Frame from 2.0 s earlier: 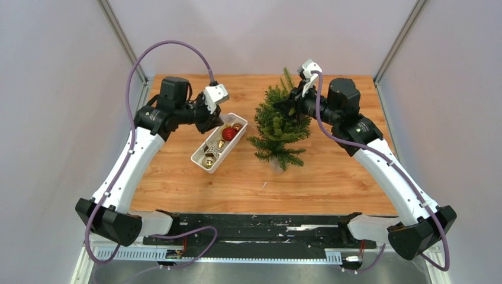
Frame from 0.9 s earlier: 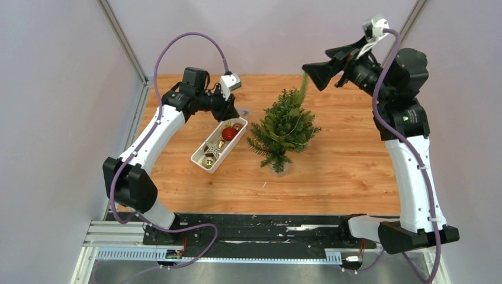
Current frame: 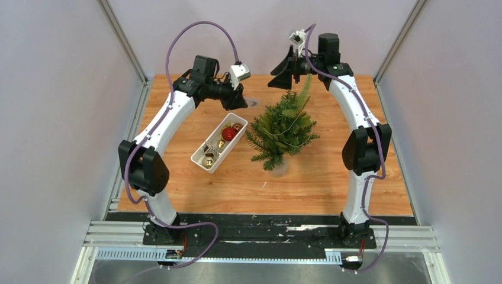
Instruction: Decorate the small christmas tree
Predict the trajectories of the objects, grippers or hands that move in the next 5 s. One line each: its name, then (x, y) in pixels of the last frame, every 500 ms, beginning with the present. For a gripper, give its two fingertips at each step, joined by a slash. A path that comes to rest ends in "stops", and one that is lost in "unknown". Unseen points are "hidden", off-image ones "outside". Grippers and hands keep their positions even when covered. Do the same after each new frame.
clear battery box of string lights: (251, 103) (252, 102) (252, 101) (252, 101) (252, 101) (253, 101) (254, 98) (254, 85) (262, 79) hidden hidden
robot's left gripper: (246, 103)/(247, 106) (246, 103)/(248, 106) (248, 103)/(249, 106) (248, 103)/(249, 106) (248, 102)/(250, 105) (250, 103)/(251, 106) (246, 95)/(254, 112) (241, 86)/(250, 106) (240, 86)/(248, 109) (264, 95)/(270, 125) (274, 102)/(279, 124)
robot's right gripper: (270, 83)/(273, 73) (257, 96)/(255, 85) (248, 106)/(247, 98) (254, 107)/(253, 101) (253, 105)/(252, 101) (252, 106)/(252, 102) (253, 101)/(253, 100) (260, 88)/(261, 86) (264, 83)/(266, 82) stops

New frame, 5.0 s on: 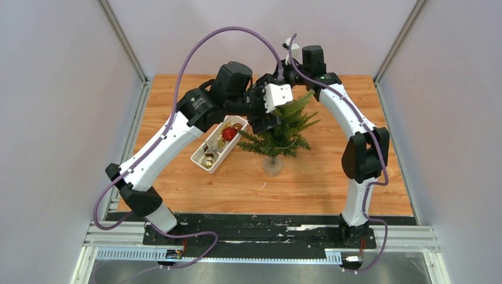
clear battery box of string lights: hidden hidden (298, 80) (305, 89) (307, 99) (304, 110) (301, 122) (297, 133) (295, 143) hidden hidden
robot's left gripper: (273, 100)/(278, 125) (277, 119)/(277, 119) (273, 120)/(273, 120) (271, 118)/(271, 118) (270, 117)/(270, 117) (270, 117)/(270, 117) (270, 117)/(270, 117) (270, 115)/(270, 115) (271, 114)/(271, 114) (271, 114)/(271, 114) (268, 109)/(272, 122)
robot's right gripper: (267, 84)/(269, 84) (278, 80)/(280, 79) (298, 84)/(300, 84) (305, 94)/(307, 94) (304, 107)/(306, 106) (305, 111)/(307, 111) (296, 126)/(298, 126) (291, 137)/(294, 136) (288, 146)/(296, 146) (287, 158)/(300, 156) (291, 158)/(308, 155)

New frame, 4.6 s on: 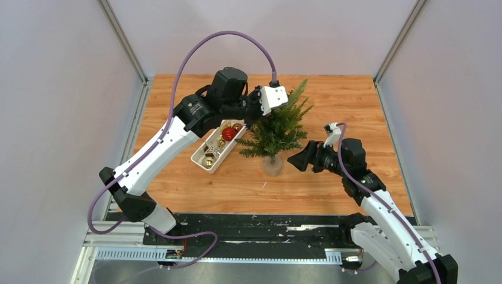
robot's left gripper: (271, 114)/(271, 114) (266, 107)/(272, 127) (265, 100)/(272, 127) (264, 97)/(271, 125) (258, 92)/(267, 121) (232, 91)/(246, 119) (196, 105)/(214, 124) (207, 125)/(217, 135) (212, 124)/(224, 136) (224, 118)/(231, 129) (205, 133)/(214, 139)
robot's right gripper: (288, 159)/(301, 158) (292, 157)/(309, 155) (293, 156)/(311, 154) (293, 155)/(311, 152) (293, 156)/(311, 150) (300, 155)/(320, 148) (306, 151)/(329, 145) (309, 151)/(332, 146) stops

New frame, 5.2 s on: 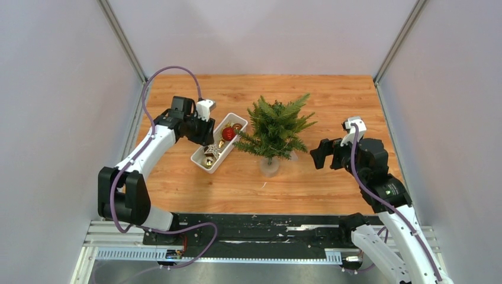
gold star tree topper: (212, 149) (212, 149) (212, 149) (213, 149) (213, 141) (208, 118) (212, 111) (226, 128) (237, 137) (236, 133) (243, 128)
robot's left gripper: (205, 139)/(214, 142) (204, 145)/(212, 147) (208, 150)/(213, 152) (213, 153)/(213, 153) (211, 144)/(211, 144) (204, 126)/(204, 126) (201, 113)/(201, 113) (224, 134)/(224, 134) (230, 143)/(230, 143) (230, 142)/(230, 142) (220, 120)/(227, 151)
robot's right gripper: (311, 152)/(334, 146) (311, 151)/(334, 146) (311, 152)/(334, 146) (311, 152)/(335, 146) (311, 152)/(335, 146) (318, 142)/(343, 135) (315, 122)/(337, 99) (255, 138)/(260, 105) (237, 140)/(240, 117) (237, 137)/(237, 136) (246, 131)/(246, 130)

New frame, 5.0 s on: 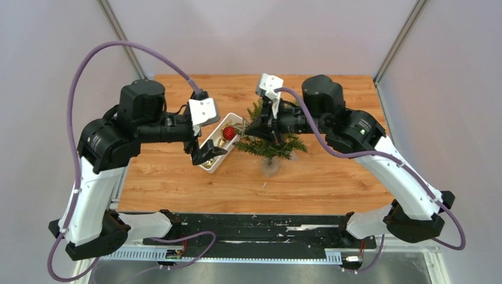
gold star tree topper: (242, 128) (262, 104) (282, 81) (284, 79) (285, 79) (282, 83) (280, 87) stops
robot's left gripper: (221, 120)/(227, 151) (213, 122)/(225, 149) (224, 117)/(233, 146) (250, 95)/(258, 121) (265, 100)/(270, 118) (270, 101)/(274, 117) (274, 110)/(275, 115) (274, 116)/(274, 116) (272, 105)/(273, 115) (268, 107)/(268, 113) (268, 112)/(268, 112)
robot's right gripper: (246, 131)/(246, 130) (290, 98)/(290, 97) (284, 83)/(285, 83) (297, 61)/(297, 61) (284, 80)/(284, 79) (280, 85)/(280, 84) (279, 91)/(279, 91) (277, 92)/(277, 92) stops

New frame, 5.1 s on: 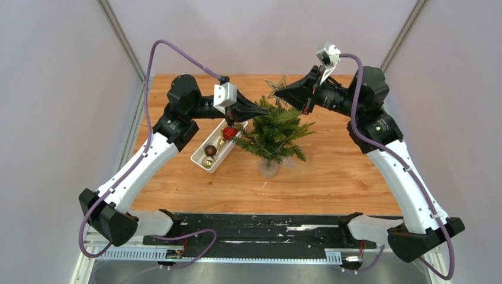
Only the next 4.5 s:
robot's right gripper: (276, 92)/(276, 92) (278, 91)/(278, 91) (278, 92)/(278, 92) (277, 94)/(277, 94) (278, 93)/(278, 92) (278, 93)/(278, 93) (276, 98)/(277, 98) (276, 97)/(276, 96) (270, 102)/(270, 101) (269, 99)/(270, 99)

